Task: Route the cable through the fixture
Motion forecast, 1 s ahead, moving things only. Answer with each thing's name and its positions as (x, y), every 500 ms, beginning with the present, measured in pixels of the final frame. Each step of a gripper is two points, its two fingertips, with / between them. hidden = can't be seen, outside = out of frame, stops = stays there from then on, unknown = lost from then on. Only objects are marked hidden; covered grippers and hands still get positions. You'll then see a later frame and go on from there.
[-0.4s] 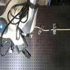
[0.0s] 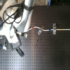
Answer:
robot's right gripper: (17, 30)/(16, 29) (15, 32)/(15, 31) (16, 34)/(15, 33)

